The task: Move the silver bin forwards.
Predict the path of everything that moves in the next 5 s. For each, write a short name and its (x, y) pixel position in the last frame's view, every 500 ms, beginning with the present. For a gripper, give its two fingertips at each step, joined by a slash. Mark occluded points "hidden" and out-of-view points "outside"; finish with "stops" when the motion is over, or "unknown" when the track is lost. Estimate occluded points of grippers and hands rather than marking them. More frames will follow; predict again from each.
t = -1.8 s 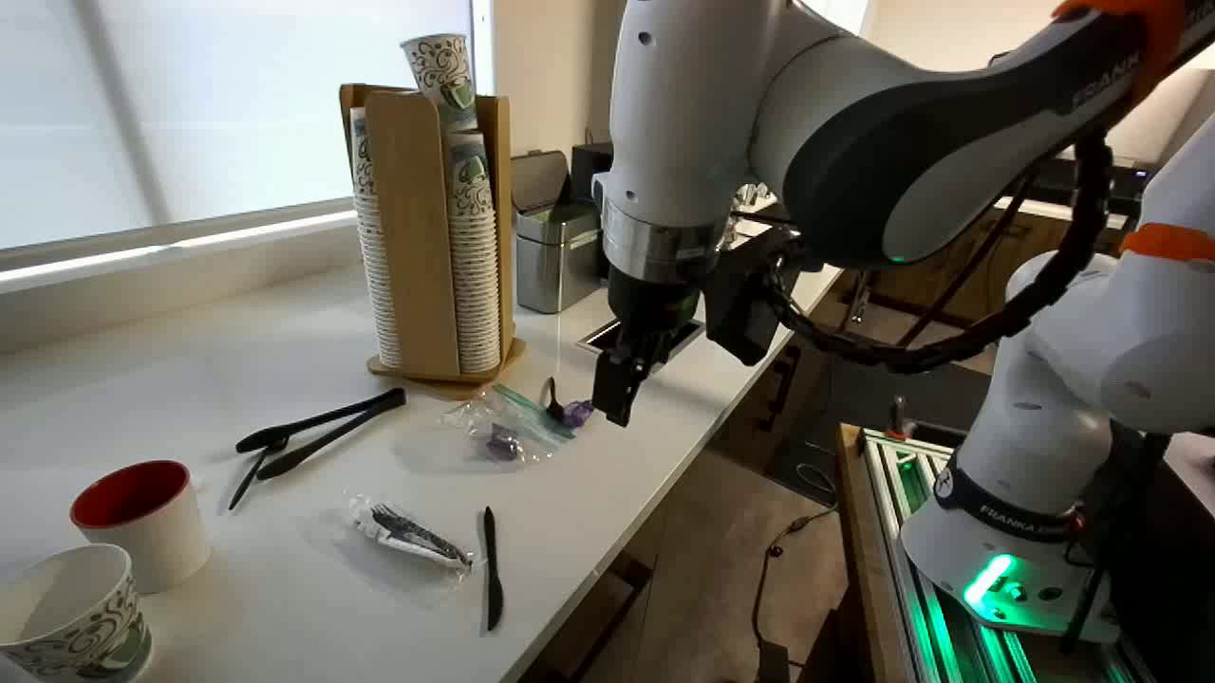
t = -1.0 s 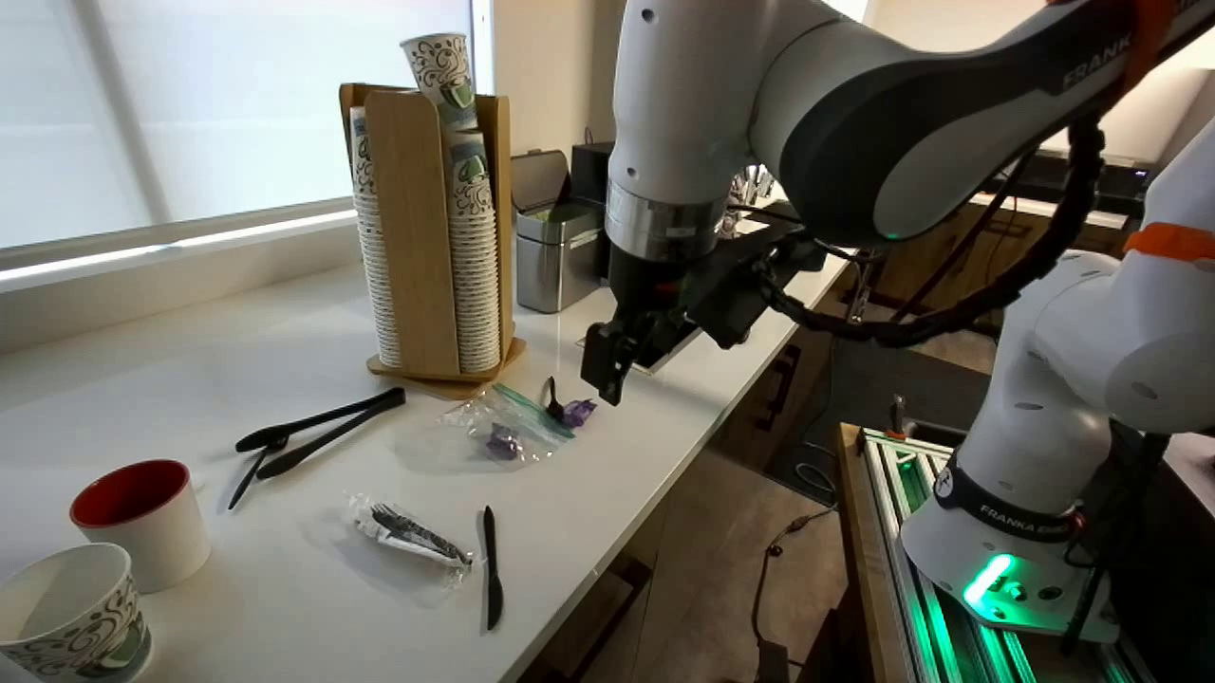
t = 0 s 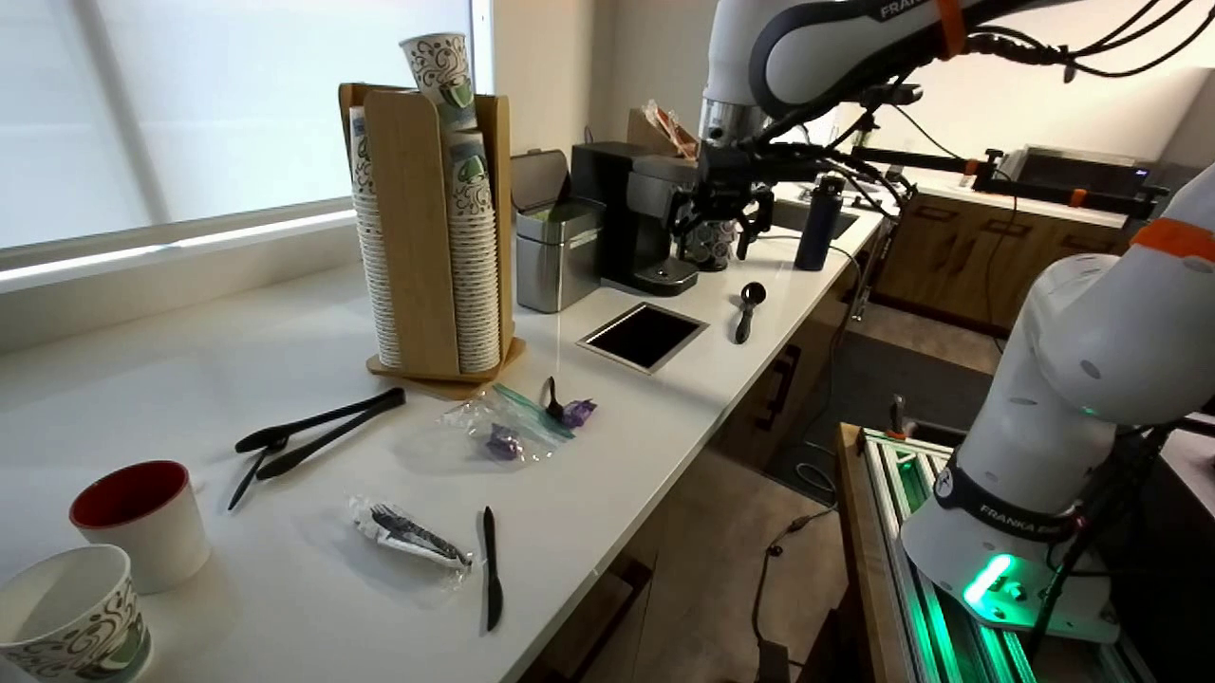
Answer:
gripper: (738, 257)/(682, 259) (732, 250)/(676, 247) (718, 204)/(672, 190) (683, 191)/(638, 179) (662, 181)/(621, 163) (603, 143)/(578, 111) (593, 142)/(570, 107) (559, 188)/(535, 155) (597, 199)/(571, 177) (611, 210)/(583, 192) (618, 206)/(593, 188)

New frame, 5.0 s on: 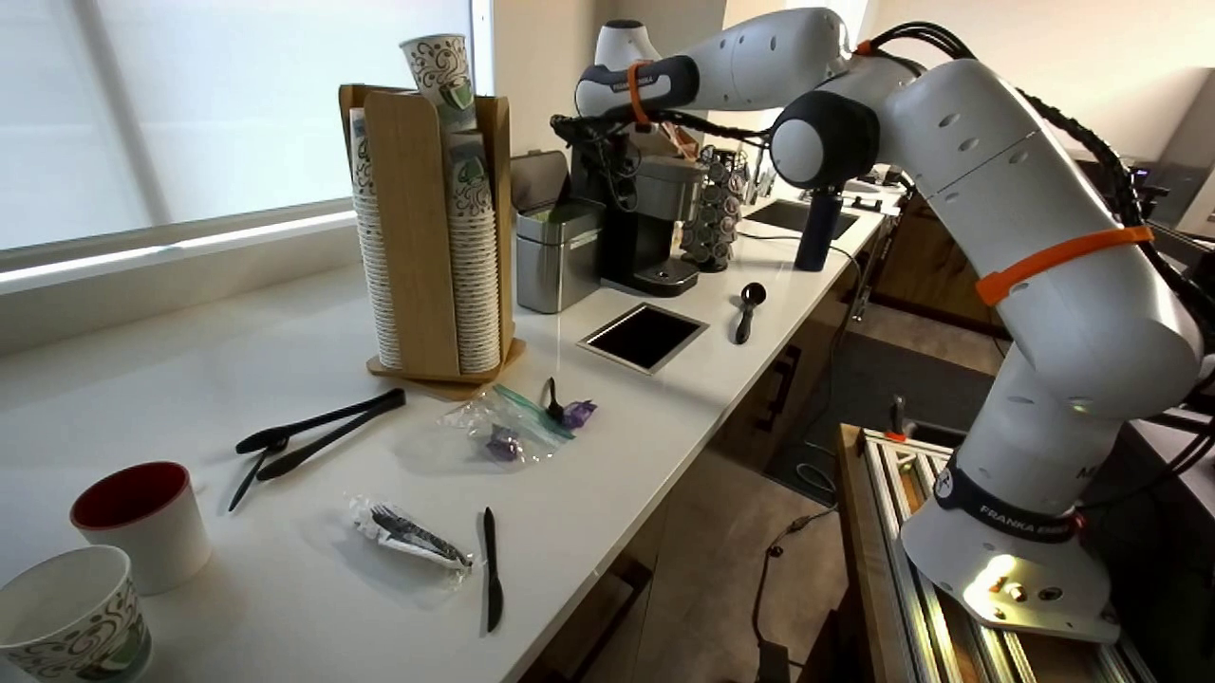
silver bin: (556, 241) (556, 241) (556, 241) (556, 241) (557, 241) (559, 242) (561, 243) (567, 246) (576, 250) (581, 256) (590, 258)
gripper: (618, 206)/(593, 188) (621, 213)/(592, 197) (616, 218)/(587, 201) (603, 220)/(575, 200) (602, 233)/(576, 216) (592, 231)/(582, 224) (591, 229)/(586, 225) (601, 229)/(595, 227) (614, 233)/(608, 230) (615, 240)/(609, 236) (624, 243)/(618, 239)

